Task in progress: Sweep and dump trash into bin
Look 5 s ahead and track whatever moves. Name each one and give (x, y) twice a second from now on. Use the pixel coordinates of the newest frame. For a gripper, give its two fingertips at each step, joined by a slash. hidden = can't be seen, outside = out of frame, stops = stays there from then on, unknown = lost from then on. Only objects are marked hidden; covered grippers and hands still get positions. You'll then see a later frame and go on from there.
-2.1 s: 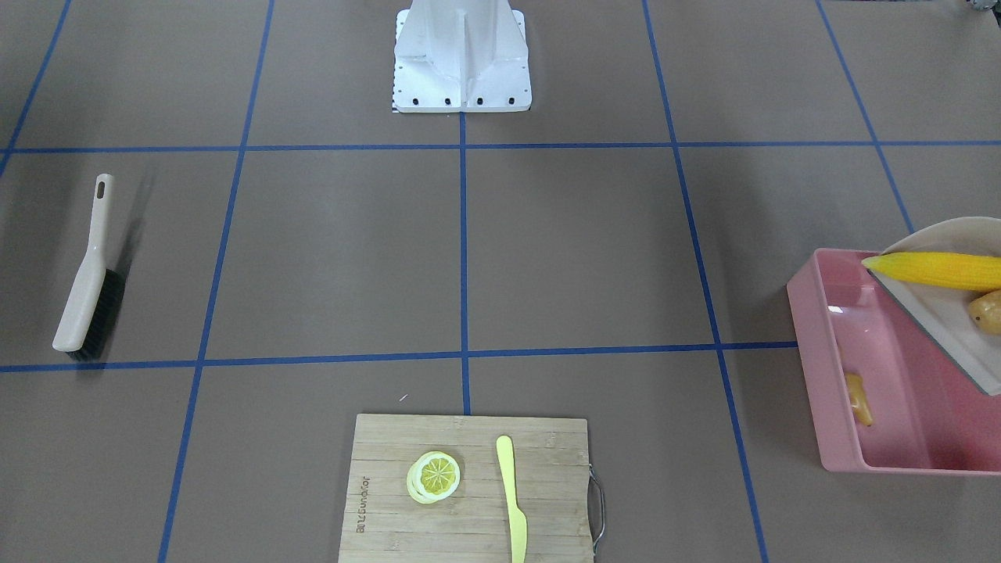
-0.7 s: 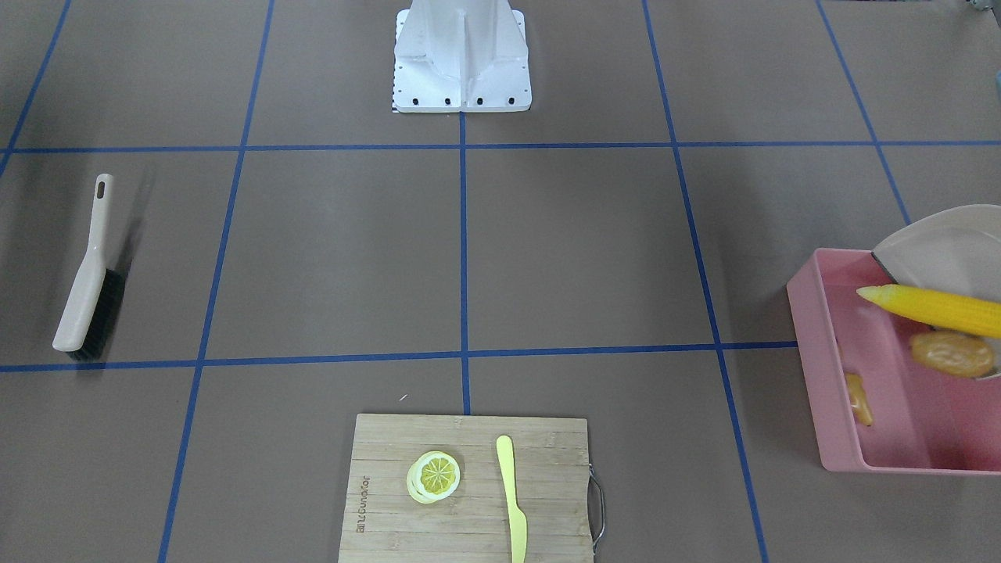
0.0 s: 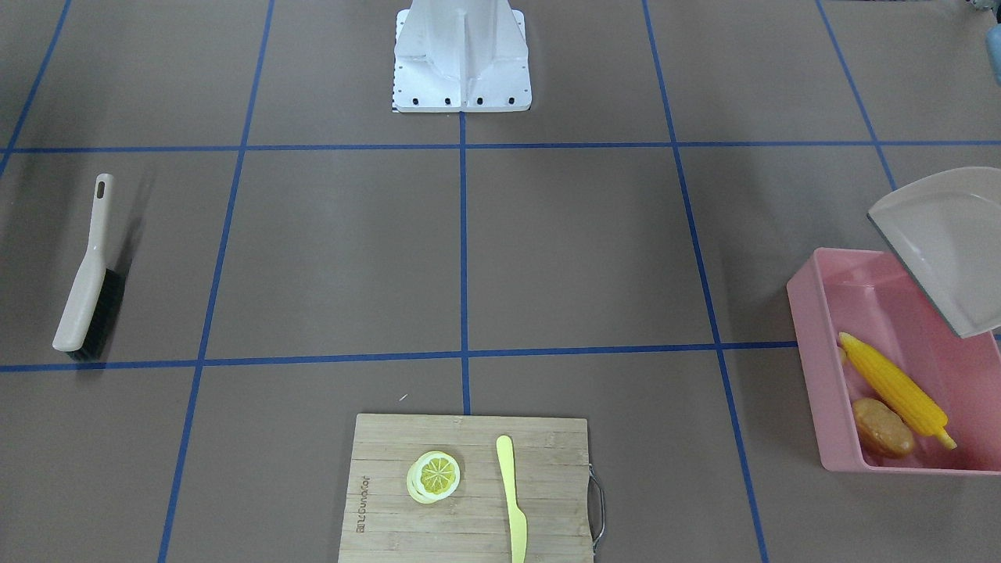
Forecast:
beige dustpan: (968, 236) (981, 226) (987, 230) (982, 261) (955, 284) (822, 268) (689, 252) (609, 240) (598, 234) (599, 228) (604, 222)
robot's left gripper: outside outside outside outside outside (890, 252)/(872, 233) (757, 245)/(748, 226) (689, 234)/(685, 216) (678, 234)/(674, 218) (684, 234)/(680, 218) (684, 228)/(681, 212)

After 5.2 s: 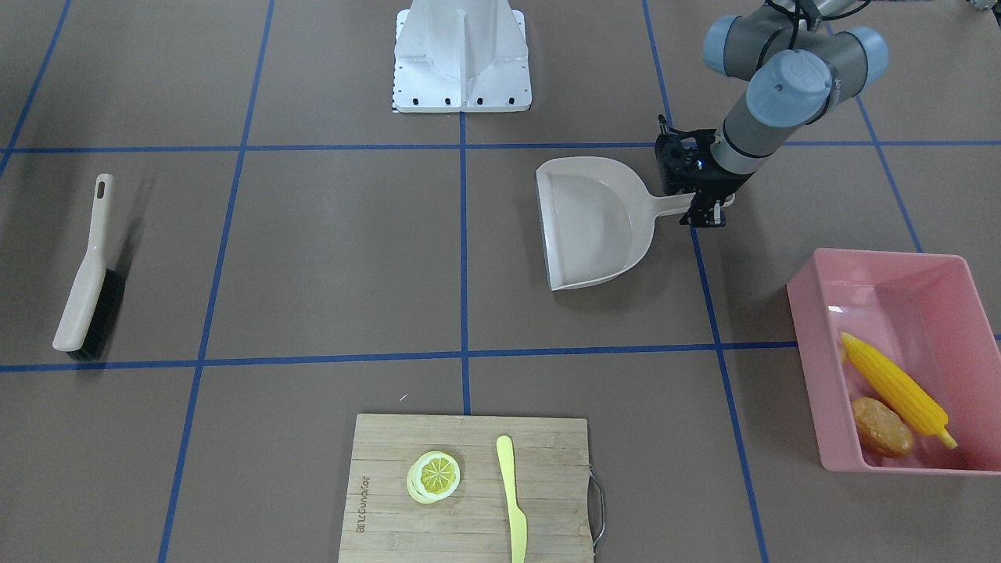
robot's left gripper: (682, 226)/(680, 210) (683, 224)/(680, 208) (686, 222)/(683, 207) (685, 222)/(682, 205) (689, 231)/(682, 189) (696, 225)/(687, 179) (732, 218)/(717, 170) (851, 235)/(809, 186) outside/(971, 187) outside outside

